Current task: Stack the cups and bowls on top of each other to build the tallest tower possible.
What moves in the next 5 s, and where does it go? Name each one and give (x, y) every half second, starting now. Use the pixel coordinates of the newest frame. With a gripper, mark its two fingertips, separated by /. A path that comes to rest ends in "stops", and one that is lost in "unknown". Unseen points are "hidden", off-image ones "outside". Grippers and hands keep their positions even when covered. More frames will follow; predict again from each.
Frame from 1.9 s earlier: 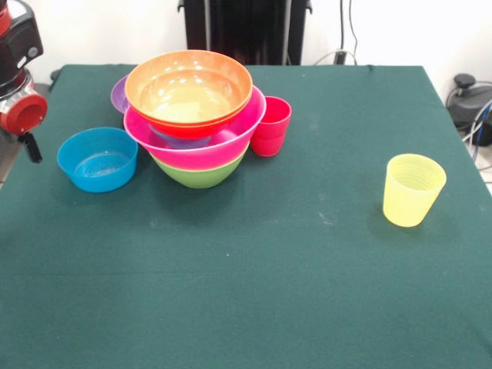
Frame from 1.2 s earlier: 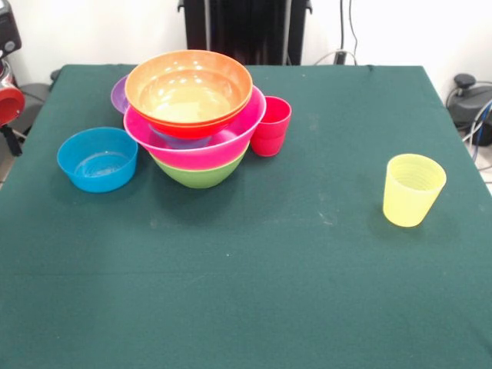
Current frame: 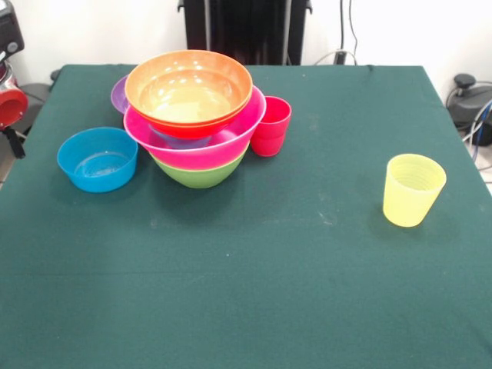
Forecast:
gripper: (18, 155)/outside (19, 156)/(1, 141) (25, 161)/(7, 146) (36, 169)/(16, 156) (42, 178)/(17, 168) (48, 181)/(20, 175) (44, 179)/(15, 174) (37, 173)/(7, 171) (53, 171)/(22, 171) (68, 172)/(37, 173) (75, 170)/(44, 172)

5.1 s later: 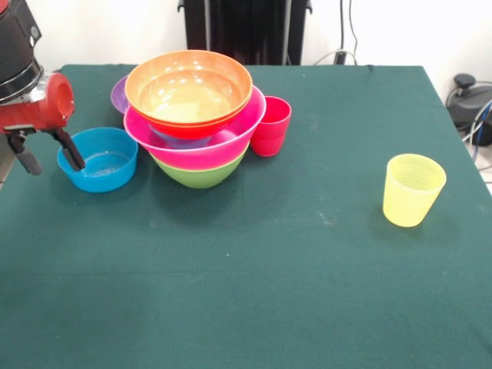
gripper: (77, 170)/(46, 172) (84, 171)/(53, 174) (88, 172)/(57, 175) (87, 170)/(56, 173) (86, 163)/(56, 165) (91, 160)/(61, 162) (95, 157)/(66, 159) (89, 151)/(61, 153) (84, 148)/(56, 150) (80, 155)/(52, 156) (73, 163)/(44, 164)

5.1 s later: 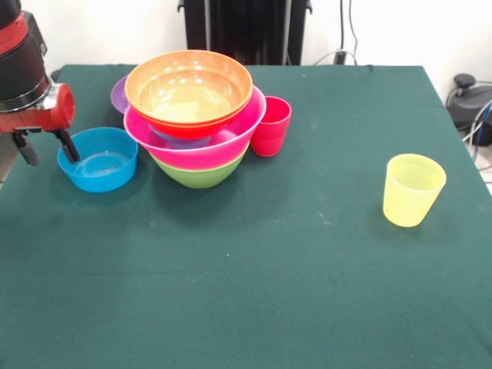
gripper: (73, 163)/(44, 164) (73, 163)/(44, 164) (74, 163)/(45, 164) (79, 166)/(51, 168) (87, 176)/(59, 178) (87, 176)/(59, 178) (83, 175)/(55, 177) (83, 175)/(55, 177) (82, 174)/(54, 175) (84, 167)/(58, 169) (82, 162)/(56, 164)

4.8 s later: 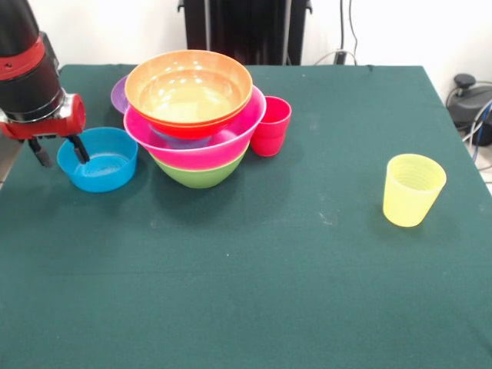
blue plastic bowl: (98, 159) (98, 159) (98, 159) (101, 159) (101, 159) (101, 159) (109, 158) (111, 158) (108, 157) (93, 158) (69, 162)
gripper: (84, 163)/(58, 165) (81, 162)/(54, 164) (83, 162)/(56, 165) (97, 166)/(71, 170) (100, 167)/(74, 171) (100, 167)/(74, 171) (87, 169)/(87, 169) (87, 169)/(87, 169) (83, 168)/(83, 168) (73, 168)/(73, 168) (43, 169)/(43, 169)

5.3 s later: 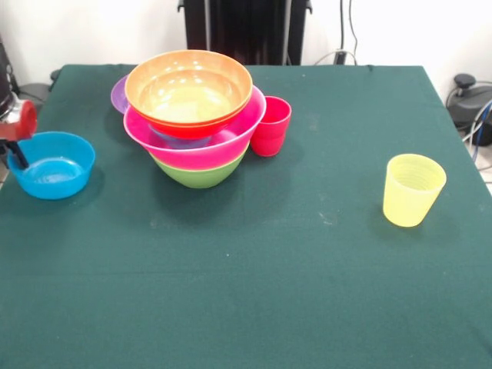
blue plastic bowl: (51, 165) (42, 166) (26, 164) (10, 153) (6, 147) (17, 148) (26, 140) (24, 121) (15, 97) (22, 72) (42, 76)
gripper: (27, 169)/(27, 169) (18, 168)/(18, 168) (0, 166)/(0, 166) outside outside outside outside outside outside outside outside

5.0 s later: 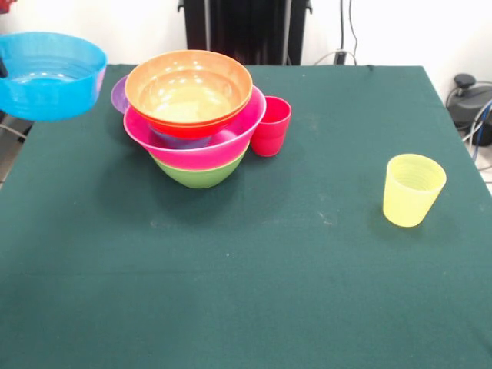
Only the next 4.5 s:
blue plastic bowl: (42, 76) (66, 82) (88, 82) (112, 77) (143, 74) (178, 72) (198, 72) (192, 72) (183, 73) (173, 75)
gripper: outside (26, 89)/(26, 89) (50, 90)/(50, 90) (68, 86)/(68, 86) (98, 85)/(98, 85) (138, 86)/(138, 86) (160, 86)/(160, 86) (154, 86)/(154, 86) (146, 86)/(146, 86) (135, 86)/(135, 86)

